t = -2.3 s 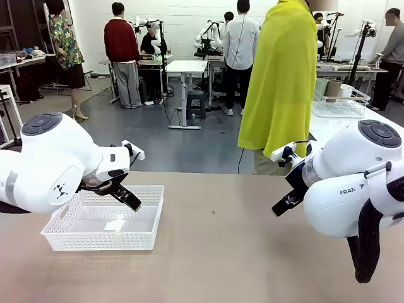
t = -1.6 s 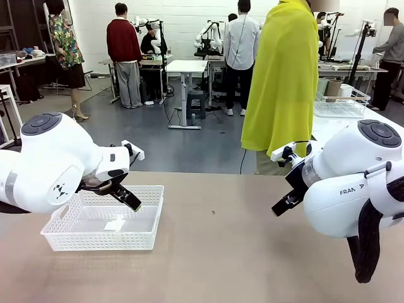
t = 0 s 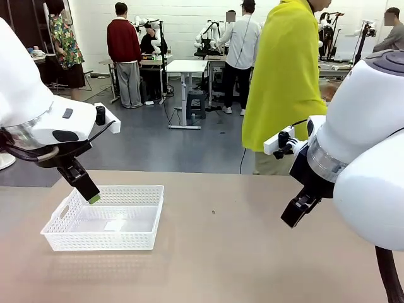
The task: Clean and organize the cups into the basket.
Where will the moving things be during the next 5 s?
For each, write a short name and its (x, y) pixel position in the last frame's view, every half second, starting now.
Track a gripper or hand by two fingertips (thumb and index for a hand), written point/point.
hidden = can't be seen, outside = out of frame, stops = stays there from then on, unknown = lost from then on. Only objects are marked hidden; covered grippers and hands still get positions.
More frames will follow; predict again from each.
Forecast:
green cup: (320, 89) (322, 82) (324, 74) hidden hidden hidden (338, 73) hidden (331, 71) hidden hidden
blue cloth: hidden hidden (368, 114) (359, 95) (349, 90) (344, 92) (342, 93) (342, 92) (341, 88) (342, 98) hidden
hand on the right: outside outside (379, 83)/(378, 88) (362, 69)/(364, 74) (346, 62)/(359, 67) (347, 66)/(358, 70) (350, 70)/(357, 74) (347, 63)/(352, 68) (343, 64)/(346, 68) outside (352, 66)/(358, 73)
hand on the left: (324, 87)/(330, 94) outside outside (335, 66)/(342, 68) outside outside (335, 62)/(338, 66) outside outside outside outside
robot's left gripper: (93, 200)/(74, 175) (94, 204)/(75, 179) (87, 195)/(69, 176) (87, 195)/(69, 176) (70, 185)/(55, 171) (85, 193)/(68, 178) (8, 138)/(10, 157) outside outside stops
robot's right gripper: (315, 200)/(290, 223) (318, 201)/(292, 222) (362, 171)/(345, 170) (392, 159)/outside (388, 158)/outside (397, 161)/outside outside outside outside stops

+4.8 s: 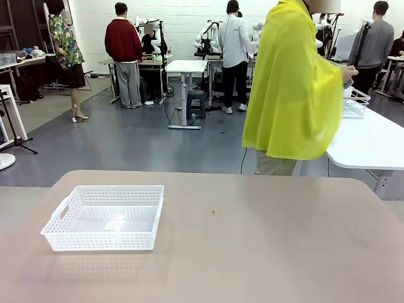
green cup: hidden hidden (337, 85) (376, 118) (315, 197) (295, 210) stops
blue cloth: hidden (332, 109) (338, 105) (340, 109) (340, 110) (339, 109) (333, 106) (320, 101) (314, 99) (319, 99) (332, 98)
hand on the right: (353, 66)/(358, 72) (350, 65)/(357, 75) (343, 80)/(349, 83) (376, 112)/(386, 120) (311, 173)/(300, 199) (319, 178)/(303, 198) (342, 136)/(339, 145) (333, 83)/(336, 87) (326, 81)/(328, 85) (330, 79)/(333, 84) (342, 76)/(347, 81)
hand on the left: outside outside (336, 73)/(342, 78) (346, 74)/(353, 84) (349, 76)/(356, 85) (349, 76)/(356, 85) (342, 74)/(348, 82) (327, 74)/(332, 79) (320, 74)/(325, 78) (325, 73)/(331, 77) (336, 73)/(344, 74)
robot's left gripper: outside outside outside outside outside outside outside outside (32, 147)/(0, 159) (37, 149)/(5, 162) (41, 162)/(8, 171)
robot's right gripper: outside outside outside outside outside outside outside outside (384, 195)/(391, 207) (383, 197)/(392, 207) (369, 198)/(378, 209)

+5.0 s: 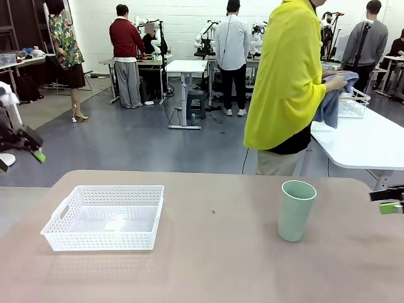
blue cloth: (332, 98) (338, 93) (340, 95) (343, 90) (348, 75) (349, 79) stops
hand on the right: (342, 76)/(347, 81) (347, 63)/(352, 57) (345, 63)/(350, 63) (341, 63)/(347, 63) (335, 61)/(341, 56) (332, 62)/(338, 57) (329, 64)/(335, 59) stops
hand on the left: (336, 73)/(344, 74) outside outside (341, 61)/(347, 61) outside outside outside outside outside outside outside
robot's left gripper: (41, 162)/(8, 171) (61, 200)/(25, 203) (72, 208)/(38, 213) (71, 207)/(37, 211) (71, 207)/(37, 211) (72, 213)/(40, 214) (72, 217)/(41, 219) (75, 220)/(44, 220) (76, 227)/(46, 227) (66, 229)/(58, 229) (63, 229)/(60, 229)
robot's right gripper: (369, 198)/(378, 209) (342, 203)/(353, 214) (331, 203)/(341, 214) (332, 203)/(343, 213) (330, 204)/(339, 218) (318, 202)/(324, 222) (301, 207)/(309, 226) (298, 207)/(305, 226) (288, 207)/(295, 226) (285, 210)/(290, 225) (284, 216)/(285, 219)

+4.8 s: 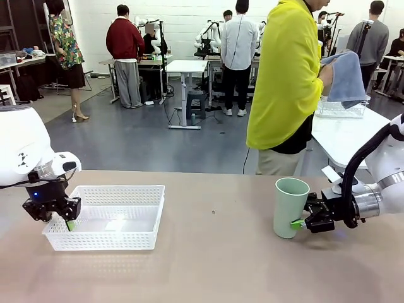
white plastic basket: (107, 218) (111, 218) (111, 217) (117, 214) (124, 210) (132, 206) (158, 205) (188, 206) (210, 211) stops
green cup: (290, 207) (290, 207) (297, 198) (312, 182) (329, 165) (347, 147) (349, 145) (348, 146) (348, 146) (348, 146) (341, 154)
hand on the right: (330, 65)/(336, 60) (329, 68)/(334, 64) stops
robot's left gripper: (64, 230)/(60, 230) (63, 229)/(60, 229) (62, 229)/(60, 229) (58, 213)/(56, 213) (57, 217)/(55, 217) (76, 210)/(74, 210) (110, 206)/(108, 205) (138, 206)/(137, 206) (159, 210)/(158, 210) (164, 214)/(162, 214) (164, 215)/(162, 215)
robot's right gripper: (285, 213)/(288, 222) (285, 212)/(289, 223) (289, 204)/(295, 219) (308, 175)/(314, 191) (328, 156)/(333, 169) (346, 152)/(350, 165) (341, 156)/(346, 168) stops

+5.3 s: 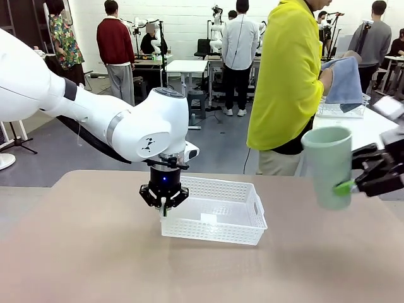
green cup: (330, 167) (283, 193) (254, 195) (242, 190) (239, 190) (229, 194) (227, 200) (230, 206) (230, 212) (231, 218) (231, 219)
blue cloth: (343, 83) (343, 84) hidden hidden hidden hidden hidden hidden hidden hidden (342, 74)
hand on the right: (329, 69)/(334, 65) (329, 69)/(333, 66) outside outside outside outside outside outside outside outside (326, 59)/(330, 55)
robot's right gripper: (329, 175)/(334, 192) (293, 194)/(301, 215) (255, 189)/(263, 207) (250, 187)/(258, 204) (247, 185)/(255, 202) (233, 191)/(239, 207) (236, 194)/(240, 209) (238, 207)/(242, 224) (237, 205)/(241, 225) (235, 194)/(240, 215) (305, 176)/(312, 202)

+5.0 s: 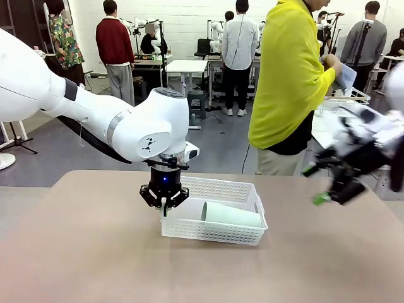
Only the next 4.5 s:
brown cup: hidden (328, 68) (326, 69) hidden (355, 85) (341, 173) (317, 213) (317, 213) (317, 213) (314, 211)
blue cloth: (342, 74) (342, 77) (342, 90) (343, 101) (342, 106) (347, 106) (348, 107) (345, 97) (324, 93) (334, 95)
hand on the right: (326, 59)/(330, 55) (351, 55)/(357, 53) (348, 63)/(355, 64) (348, 69)/(360, 76) (350, 79)/(366, 84) (334, 156)/(339, 173) (315, 186)/(300, 216) (365, 124)/(368, 131) (331, 78)/(332, 86) (341, 64)/(343, 69)
hand on the left: outside outside outside (334, 71)/(339, 77) (345, 66)/(348, 74) (351, 71)/(360, 81) (353, 73)/(362, 84) (347, 69)/(353, 75) (329, 71)/(333, 74) (332, 65)/(337, 68)
robot's right gripper: (305, 176)/(312, 202) (365, 193)/(379, 220) (384, 201)/(398, 227) (381, 196)/(395, 223) (382, 196)/(396, 223) (381, 196)/(396, 223) (382, 196)/(396, 223) (379, 199)/(393, 226) (348, 203)/(360, 229) (323, 206)/(335, 229)

